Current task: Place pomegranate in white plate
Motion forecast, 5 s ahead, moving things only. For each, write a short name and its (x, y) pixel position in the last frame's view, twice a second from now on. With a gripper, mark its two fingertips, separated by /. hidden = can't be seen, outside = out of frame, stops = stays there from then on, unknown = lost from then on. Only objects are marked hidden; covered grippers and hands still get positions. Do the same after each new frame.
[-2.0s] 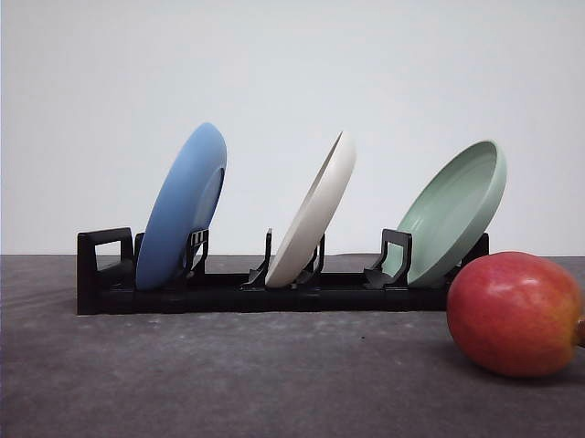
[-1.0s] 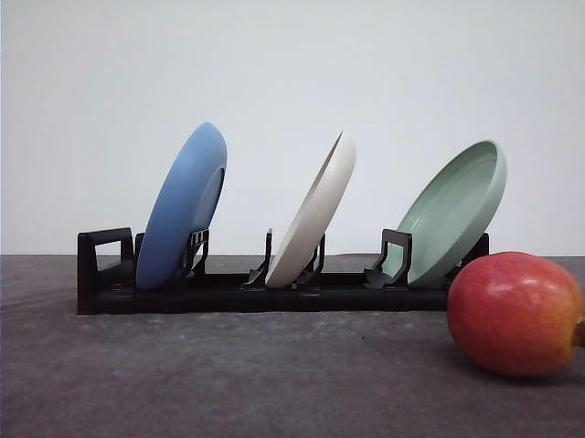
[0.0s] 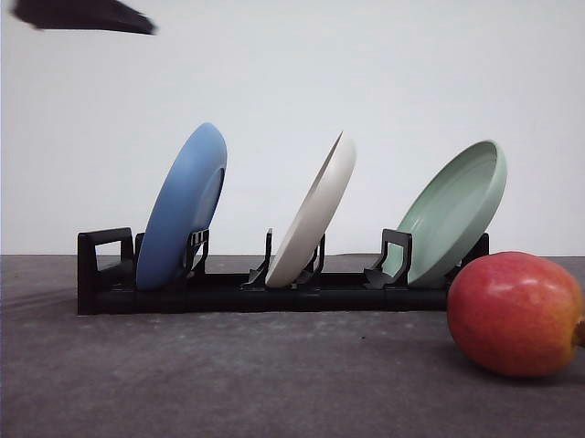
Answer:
white plate: (313, 212) (313, 212) (312, 212) (311, 212) (309, 135) (272, 44) (173, 108) (137, 255) (133, 361) (153, 374) (163, 372)
left gripper: (154, 30)/(187, 0) (283, 84)/(346, 37) (307, 120)/(349, 94) (331, 156)/(351, 151) (335, 80)/(346, 83) outside (199, 50)/(209, 62) (176, 228)/(193, 244) (184, 394)/(199, 408) (189, 349)/(250, 419) (134, 132)/(200, 164)

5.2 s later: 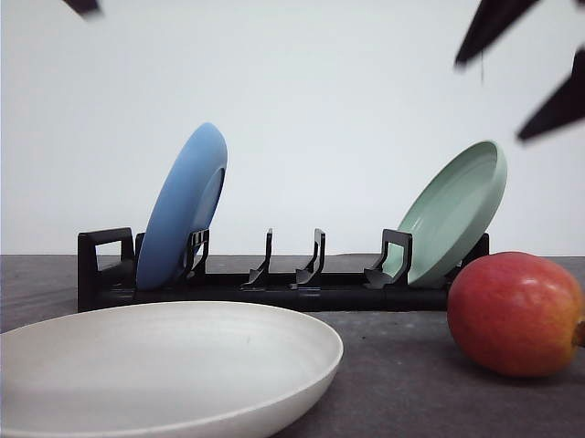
red pomegranate: (516, 315) (516, 315) (516, 315) (372, 242) (237, 206) (154, 299) (138, 328) (125, 327) (125, 327) (127, 327) (130, 328)
right gripper: (459, 65)/(520, 139) (463, 242)/(554, 269) (470, 339)/(547, 324) (312, 260)/(419, 269) (161, 224)/(297, 247) (58, 341)/(220, 340) (46, 371)/(212, 359) (84, 285)/(246, 294) (265, 0)/(363, 52) outside outside

